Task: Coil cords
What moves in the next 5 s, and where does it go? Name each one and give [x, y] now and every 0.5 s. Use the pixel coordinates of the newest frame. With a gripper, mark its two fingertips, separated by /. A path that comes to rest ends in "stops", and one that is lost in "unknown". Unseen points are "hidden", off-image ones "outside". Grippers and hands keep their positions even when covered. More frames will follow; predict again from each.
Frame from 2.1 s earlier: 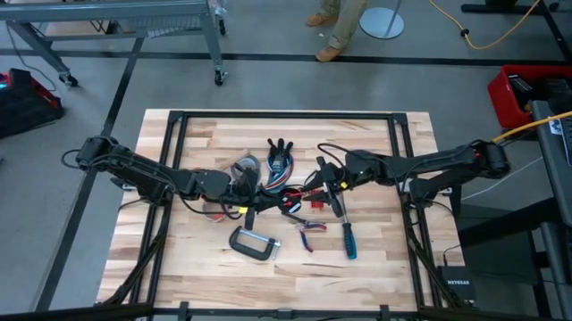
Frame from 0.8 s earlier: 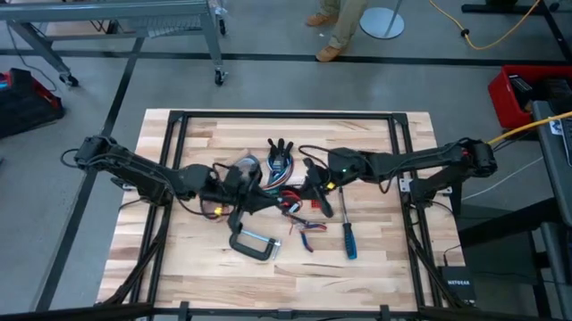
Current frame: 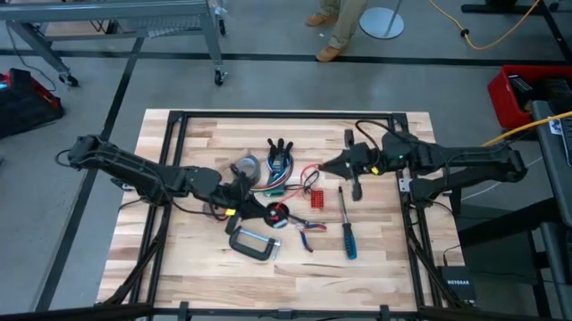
black round wire spool: [276, 215] [287, 225] [285, 194] [258, 189] [259, 236] [267, 219] [275, 201] [256, 189] [235, 176] [219, 187] [237, 226]
red wire: [297, 186] [290, 196] [297, 202] [304, 194] [296, 185] [299, 193] [302, 201] [290, 201] [283, 190] [282, 189] [293, 190]
red perforated block: [316, 199] [316, 199] [316, 199] [318, 198] [319, 198] [322, 200] [324, 202] [327, 212] stops
robot's left gripper: [271, 215]/[271, 215] [275, 228]/[275, 228] [277, 199]/[277, 199] [251, 191]/[251, 191] [253, 236]/[253, 236] [249, 247]/[249, 247] [274, 207]/[274, 207] [248, 194]/[248, 194] [230, 166]/[230, 166] [216, 184]/[216, 184] [233, 228]/[233, 228]
robot's right gripper: [319, 168]/[319, 167] [297, 165]/[297, 165] [313, 219]/[312, 219] [331, 214]/[331, 214] [327, 157]/[327, 156] [314, 167]/[314, 167] [330, 207]/[330, 206] [332, 222]/[332, 222] [335, 222]/[335, 221] [331, 202]/[331, 202] [332, 169]/[332, 168]

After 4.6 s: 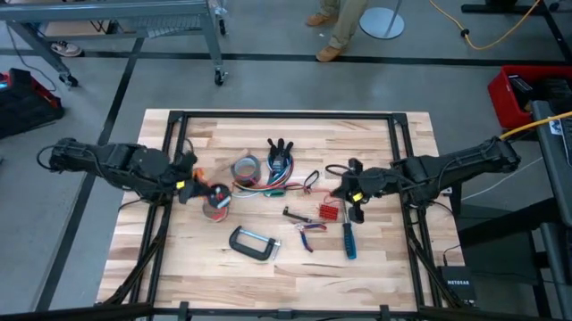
black round wire spool: [219, 196] [242, 233] [256, 260] [271, 244] [291, 213] [298, 205] [306, 197] [310, 192] stops
red wire: [285, 189] [295, 191] [300, 192] [303, 195] [308, 194] [307, 189] [306, 184] stops
robot's left gripper: [216, 193]/[216, 193] [241, 234]/[241, 234] [247, 259]/[247, 259] [259, 252]/[259, 252] [283, 203]/[283, 203] [296, 204]/[296, 204] [303, 193]/[303, 193] [303, 190]/[303, 190] [302, 188]/[302, 188] [303, 189]/[303, 189] [304, 184]/[304, 184]
robot's right gripper: [331, 195]/[331, 195] [331, 166]/[332, 166] [331, 162]/[331, 162] [330, 167]/[331, 163] [331, 182]/[331, 170] [331, 185]/[329, 174] [330, 193]/[327, 182] [324, 193]/[321, 181] [320, 190]/[318, 182] stops

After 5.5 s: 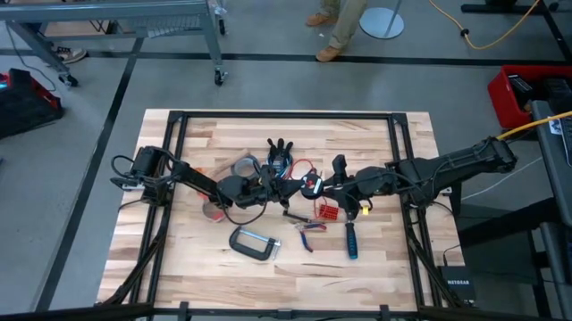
black round wire spool: [312, 186] [310, 187] [309, 178] [330, 143] [339, 134] [331, 161] [324, 173] [315, 178] [310, 182] [309, 185] [308, 193]
red wire: [308, 182] [308, 183] [311, 183] [321, 171] [322, 163] [314, 162] [316, 167] [314, 171] [313, 173] [314, 174] [313, 178]
robot's left gripper: [305, 183]/[305, 183] [304, 186]/[304, 186] [302, 179]/[301, 179] [303, 169]/[300, 171] [303, 168]/[304, 176] [306, 177]/[307, 186] [304, 176]/[306, 185] [307, 184]/[307, 191] [306, 187]/[306, 187] [304, 187]/[304, 187] [303, 202]/[303, 202]
robot's right gripper: [319, 193]/[317, 186] [316, 191]/[315, 188] [318, 178]/[318, 177] [335, 146]/[335, 146] [349, 135]/[349, 135] [338, 168]/[338, 168] [329, 182]/[329, 182] [318, 189]/[318, 189] [317, 190]/[317, 187] [329, 183]/[329, 178] [324, 187]/[324, 181]

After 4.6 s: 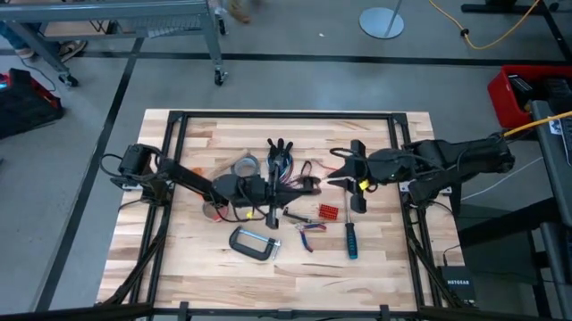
black round wire spool: [309, 185] [308, 194] [307, 198] [307, 200] [307, 202] [307, 202] [306, 202] [304, 202] [320, 195] [335, 188] [342, 187]
red wire: [314, 174] [313, 179] [310, 184] [308, 186] [308, 186] [308, 186] [308, 186] [308, 185] [319, 183] [329, 181] [333, 181]
robot's left gripper: [304, 193]/[304, 193] [303, 202]/[303, 202] [303, 205]/[303, 205] [303, 207]/[303, 207] [303, 207]/[303, 207] [302, 209]/[302, 209] [302, 209]/[302, 209] [301, 209]/[301, 209] [301, 209]/[301, 209] [298, 198]/[298, 203] [300, 199]/[300, 204]
robot's right gripper: [329, 183]/[329, 177] [322, 189]/[322, 184] [317, 194]/[317, 189] [322, 196]/[322, 191] [324, 201]/[323, 196] [324, 204]/[323, 199] [318, 200]/[317, 194] [309, 194]/[309, 193] [309, 196]/[309, 196] [339, 184]/[339, 184] [345, 192]/[345, 192]

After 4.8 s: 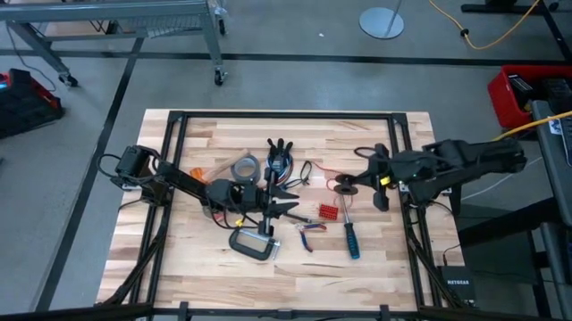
black round wire spool: [345, 185] [337, 191] [330, 195] [329, 196] [327, 198] [328, 198] [328, 199] [330, 200] [334, 202] [337, 203] [330, 200]
red wire: [335, 180] [329, 182] [324, 184] [322, 185] [321, 186] [322, 185] stops
robot's left gripper: [299, 198]/[299, 203] [303, 192]/[303, 197] [304, 198]/[305, 203] [302, 190]/[305, 199] [306, 181]/[309, 190] [308, 190]/[309, 199] [317, 201]/[318, 209] [328, 207]/[329, 213] [329, 210]/[329, 210] [321, 208]/[321, 208] [313, 197]/[313, 197]
robot's right gripper: [353, 181]/[353, 181] [335, 197]/[335, 197] [334, 194]/[334, 193] [335, 191]/[335, 191] [329, 197]/[329, 197] [330, 196]/[330, 196] [330, 197]/[330, 197] [330, 199]/[330, 199] [331, 201]/[331, 201] [340, 200]/[340, 200] [335, 193]/[335, 193]

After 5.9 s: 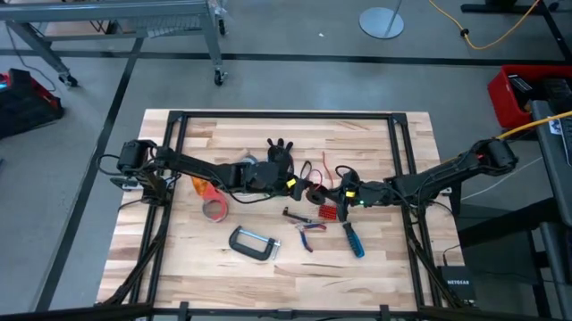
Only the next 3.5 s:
black round wire spool: [317, 193] [311, 176] [309, 168] [315, 172] [329, 185] [331, 186] [329, 185] [321, 183]
robot's left gripper: [312, 182]/[312, 182] [316, 187]/[316, 187] [315, 201]/[315, 201] [307, 211]/[307, 211] [307, 204]/[307, 204] [309, 187]/[309, 187] [309, 187]/[310, 187] [309, 174]/[309, 174]
robot's right gripper: [323, 193]/[323, 193] [315, 178]/[315, 178] [311, 160]/[311, 160] [316, 166]/[316, 166] [337, 185]/[337, 185] [339, 188]/[339, 188] [338, 185]/[338, 185] [328, 186]/[328, 186]

